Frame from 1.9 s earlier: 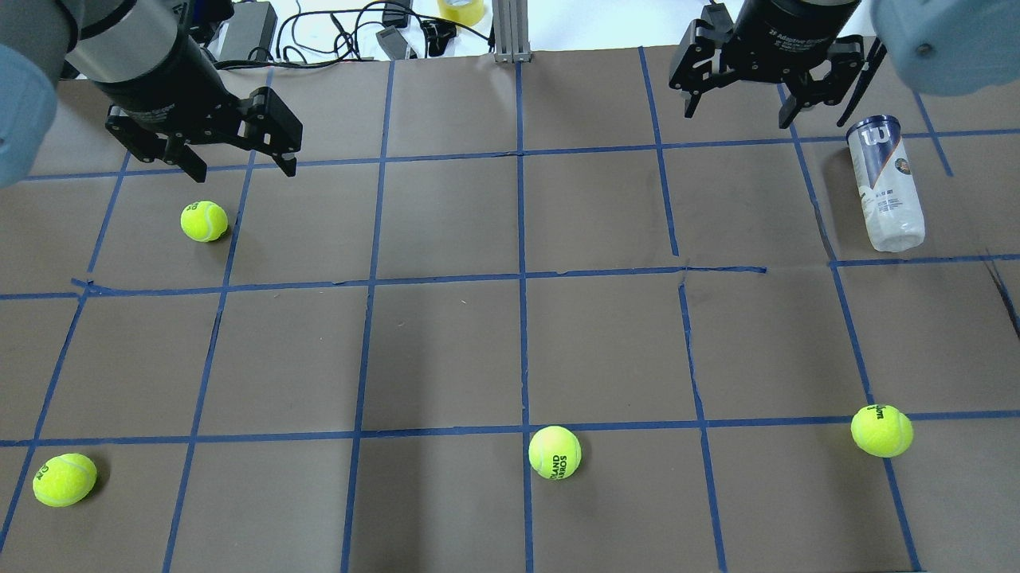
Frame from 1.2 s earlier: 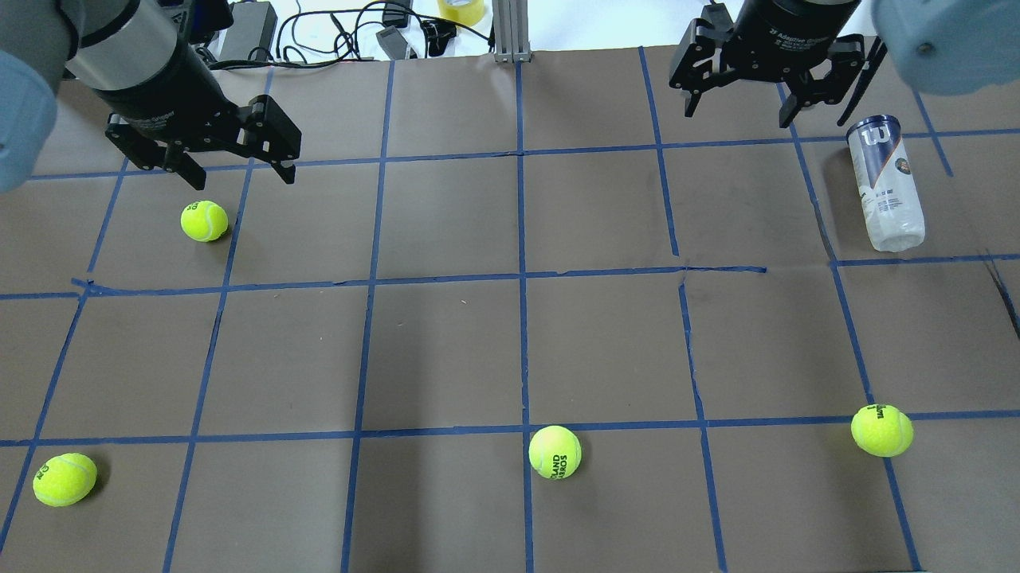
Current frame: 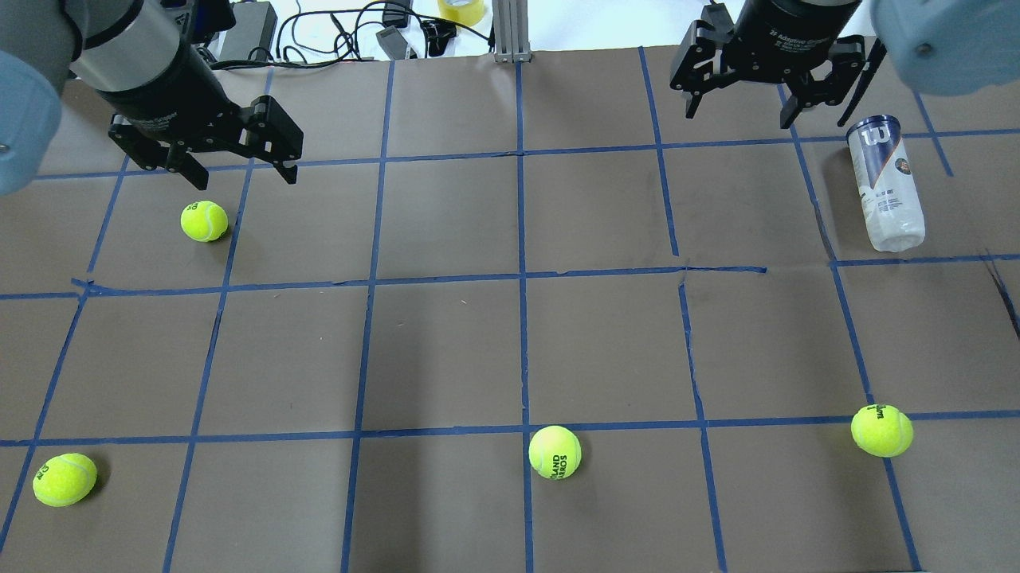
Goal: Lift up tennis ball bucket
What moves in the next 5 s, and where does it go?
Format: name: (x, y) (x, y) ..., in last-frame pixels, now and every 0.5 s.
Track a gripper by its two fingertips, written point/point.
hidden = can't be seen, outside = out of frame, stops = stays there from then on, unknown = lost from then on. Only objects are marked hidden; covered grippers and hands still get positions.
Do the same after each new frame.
white and blue tennis ball can: (886, 183) (886, 183) (886, 183) (886, 183) (886, 183) (886, 183) (886, 183) (887, 182) (873, 162) (821, 141) (668, 151)
robot's left gripper: (210, 183)/(291, 177) (209, 183)/(290, 177) (209, 183)/(290, 177) (209, 183)/(290, 177) (208, 183)/(290, 177) (208, 184)/(289, 177) (188, 181)/(273, 177) (196, 183)/(280, 179) stops
robot's right gripper: (693, 111)/(780, 121) (694, 112)/(780, 121) (759, 113)/(841, 124) (832, 138)/(904, 147) (864, 157)/(928, 159) (866, 173)/(926, 175) (855, 192)/(911, 193) (860, 192)/(905, 191) (855, 175)/(897, 173) (763, 152)/(805, 142) (634, 166)/(672, 150)

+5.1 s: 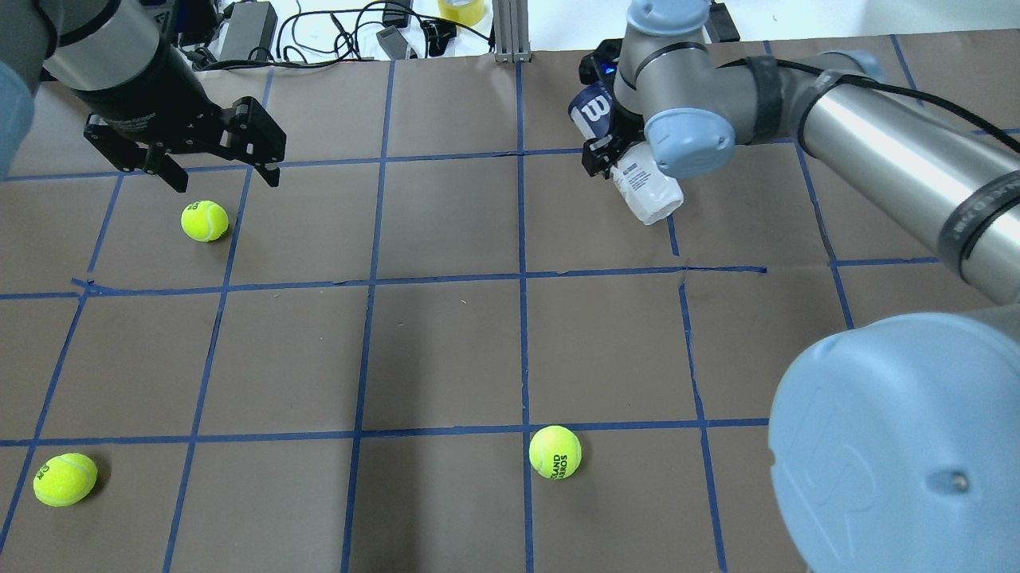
white and blue tennis ball can: (626, 154) (525, 173) (476, 187) (449, 197) (445, 208) (446, 214) (445, 216) (445, 218) (445, 221) stops
robot's left gripper: (189, 186)/(273, 180) (168, 180)/(252, 172) (130, 182)/(213, 173) (128, 188)/(209, 178) (135, 187)/(215, 176) (140, 191)/(220, 181) (141, 193)/(220, 183) (195, 198)/(263, 182) (278, 190)/(328, 170) (322, 196)/(363, 174) (352, 211)/(386, 187)
robot's right gripper: (607, 173)/(643, 154) (520, 191)/(545, 161) (478, 207)/(495, 172) (451, 218)/(454, 178) (451, 226)/(446, 187) (456, 228)/(448, 178) (483, 191)/(477, 136) (612, 105)/(617, 38) (693, 102)/(719, 32) (682, 102)/(753, 58) (678, 123)/(767, 107)

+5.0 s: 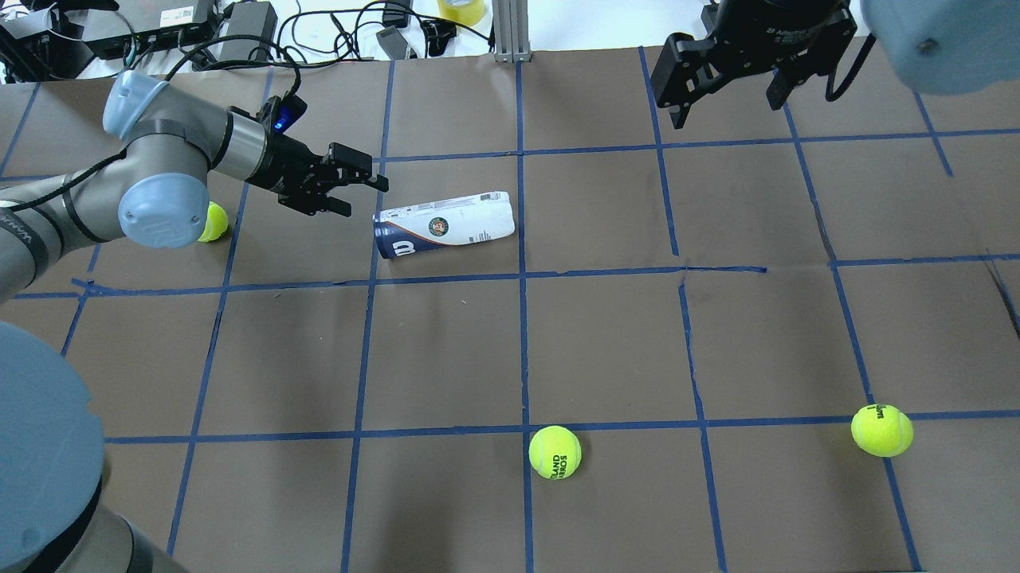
white and blue tennis ball can: (446, 226) (446, 226) (446, 226) (447, 226) (446, 225) (428, 194) (415, 168) stops
robot's left gripper: (351, 210)/(386, 187) (371, 226)/(401, 200) (378, 239)/(408, 212) (388, 244)/(415, 214) (401, 236)/(414, 221) (395, 174)/(397, 172) (405, 131)/(405, 131) (418, 140)/(418, 140) (422, 148)/(422, 148) (410, 149)/(441, 148) (383, 128)/(446, 126)
robot's right gripper: (679, 121)/(768, 105) (672, 135)/(766, 135) stops

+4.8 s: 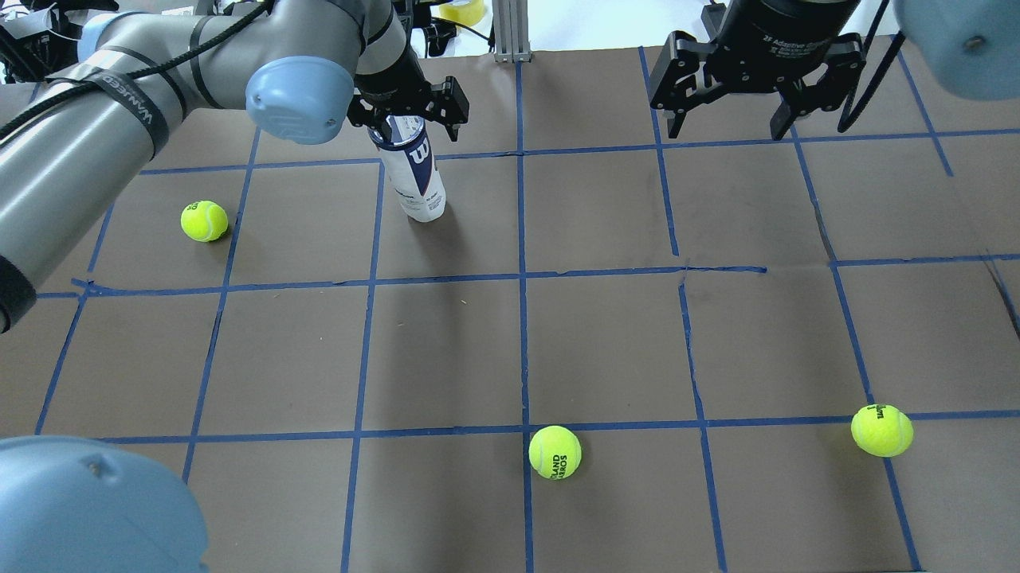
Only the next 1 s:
robot's left gripper: (391, 137)/(450, 135) (339, 108)/(410, 107) (316, 129)/(392, 128)

